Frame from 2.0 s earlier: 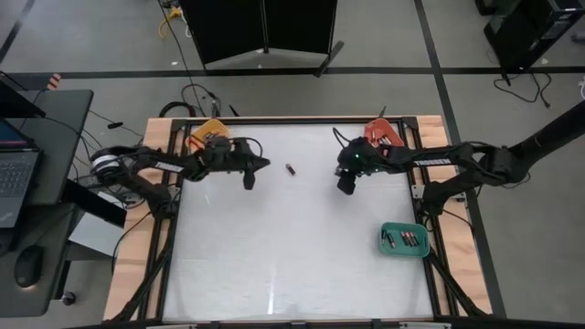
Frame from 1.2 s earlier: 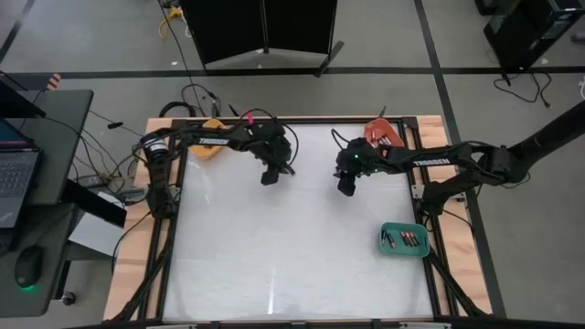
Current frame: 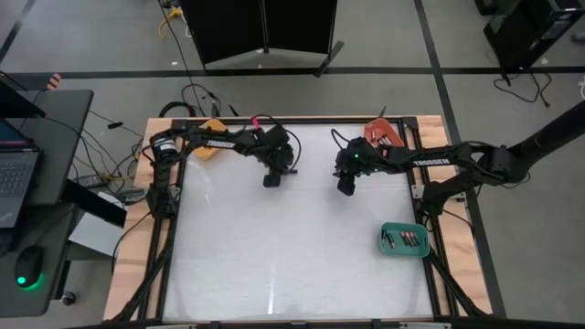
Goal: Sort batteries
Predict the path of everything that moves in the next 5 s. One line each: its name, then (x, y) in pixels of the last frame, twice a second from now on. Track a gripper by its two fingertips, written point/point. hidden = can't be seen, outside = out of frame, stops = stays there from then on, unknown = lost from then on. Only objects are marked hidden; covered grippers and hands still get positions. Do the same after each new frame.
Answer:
black and copper battery: (291, 169) (297, 168) (296, 161) (297, 153) (303, 152) (305, 152) (316, 156) hidden hidden hidden hidden
robot's left gripper: (287, 170)/(286, 175) (289, 173)/(289, 175) (294, 164)/(294, 166) (296, 155)/(295, 157) (302, 154)/(302, 156) (304, 154)/(304, 156) (304, 148)/(303, 157) stops
robot's right gripper: (333, 175)/(335, 168) (332, 170)/(334, 165) (318, 167)/(319, 164) (303, 156)/(304, 149) (301, 153)/(302, 143) (301, 152)/(302, 148) (312, 151)/(312, 148) (338, 188)/(339, 186) (379, 231)/(381, 230) (398, 239)/(401, 237) (395, 236)/(398, 235)

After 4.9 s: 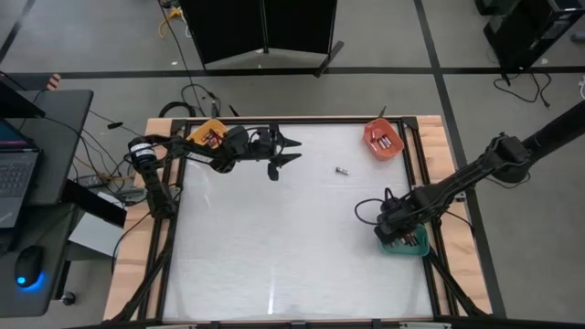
robot's left gripper: (301, 144)/(302, 154) (301, 144)/(302, 154) (299, 141)/(299, 150) (277, 148)/(277, 150) (260, 148)/(260, 149) stops
robot's right gripper: (395, 236)/(398, 235) (395, 238)/(399, 236) (384, 223)/(384, 223) (343, 180)/(343, 179) (341, 172)/(343, 166) (340, 173)/(342, 169) (342, 164)/(343, 162) (373, 136)/(375, 135) (377, 136)/(379, 135) (373, 139)/(377, 139) (372, 137)/(379, 135)

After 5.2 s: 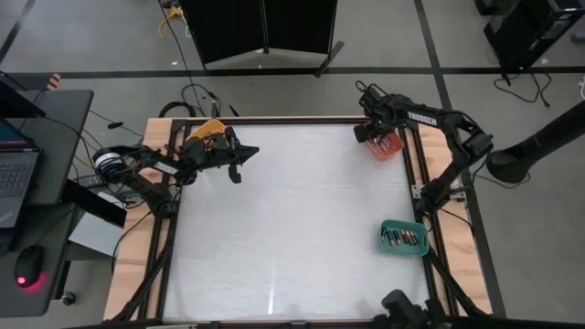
red tray: (383, 139) (376, 141) (370, 143) (363, 144) stops
robot's left gripper: (260, 149)/(260, 149) (259, 148)/(260, 148) (259, 147)/(259, 148) (259, 147)/(259, 148) (259, 147)/(259, 148) (259, 146)/(259, 146) (260, 148)/(260, 149) (257, 149)/(257, 150) (241, 152)/(241, 152) (237, 156)/(237, 156) (223, 159)/(223, 160)
robot's right gripper: (373, 136)/(379, 134) (354, 147)/(354, 147) (362, 142)/(362, 142) (347, 142)/(347, 142) (333, 159)/(333, 158) (326, 167)/(326, 167) (344, 171)/(344, 171) (350, 168)/(350, 168) stops

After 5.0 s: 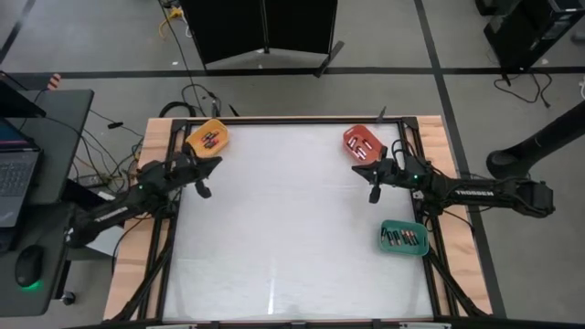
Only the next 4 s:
robot's right gripper: (352, 167)/(352, 167) (355, 164)/(355, 164) (365, 161)/(365, 161) (370, 158)/(370, 157) stops

